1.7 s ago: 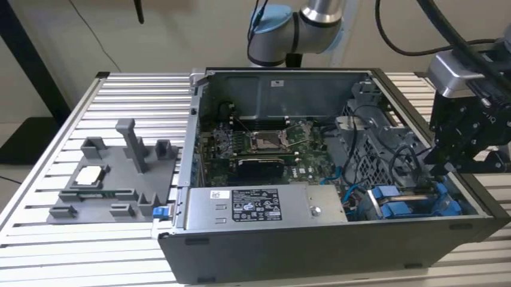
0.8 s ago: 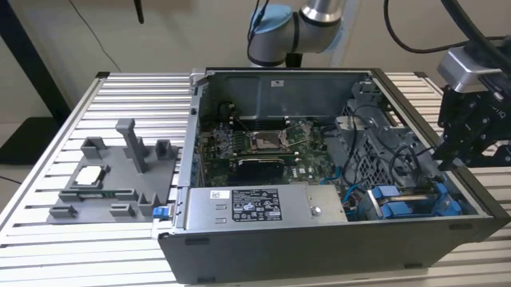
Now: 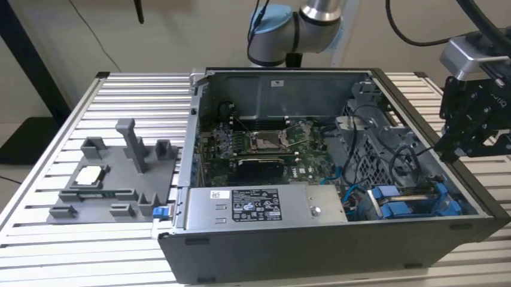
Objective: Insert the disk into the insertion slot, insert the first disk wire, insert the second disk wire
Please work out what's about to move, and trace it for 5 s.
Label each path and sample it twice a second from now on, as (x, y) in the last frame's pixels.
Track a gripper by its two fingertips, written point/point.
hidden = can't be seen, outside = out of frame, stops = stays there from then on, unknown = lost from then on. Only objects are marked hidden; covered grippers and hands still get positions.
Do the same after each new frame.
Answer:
gripper: (441, 149)/(447, 159) (447, 148)/(453, 157) (445, 148)/(452, 157) (448, 149)/(455, 158) (446, 150)/(452, 159) (444, 151)/(450, 160) (445, 153)/(448, 157) (445, 154)/(448, 158) (447, 153)/(449, 156) (449, 150)/(452, 154) (451, 152)/(454, 156)

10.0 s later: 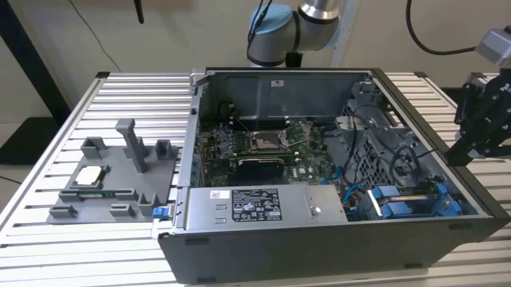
black disk cable with connector: (426, 152) (426, 152) (425, 150) (422, 147) (414, 145) (404, 143) (397, 145) (392, 146) stops
gripper: (451, 156)/(458, 164) (452, 157)/(457, 163) (453, 158)/(456, 161) (449, 153)/(451, 156) (438, 150)/(440, 153) (424, 150)/(426, 153) (410, 151)/(412, 154) (404, 156)/(406, 159) stops

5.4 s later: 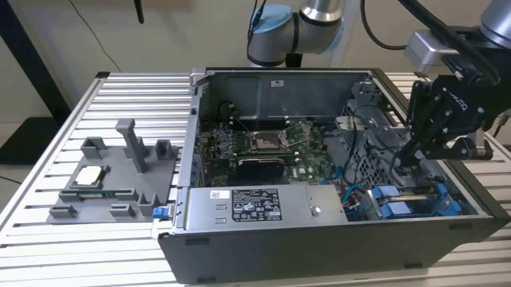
black disk cable with connector: (391, 148) (391, 149) (390, 150) (390, 151) (390, 151) (390, 153) (391, 156) (394, 159) (396, 161) stops
gripper: (406, 159)/(407, 162) (405, 161)/(407, 164) (404, 162)/(406, 165) (404, 162)/(406, 165) (404, 163)/(406, 166) (404, 165)/(406, 169) (404, 170)/(406, 173) (407, 174)/(408, 178) (410, 178)/(412, 181) stops

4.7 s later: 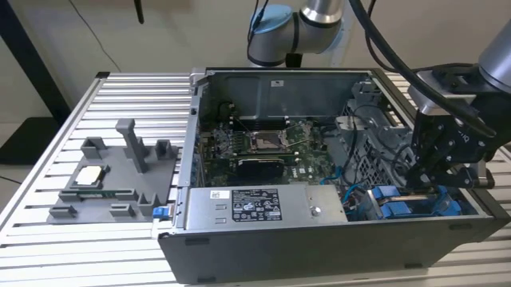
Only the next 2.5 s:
gripper: (413, 180)/(414, 183) (414, 179)/(416, 183) (413, 181)/(415, 184) (412, 184)/(413, 187) (415, 175)/(419, 182) (420, 168)/(425, 176)

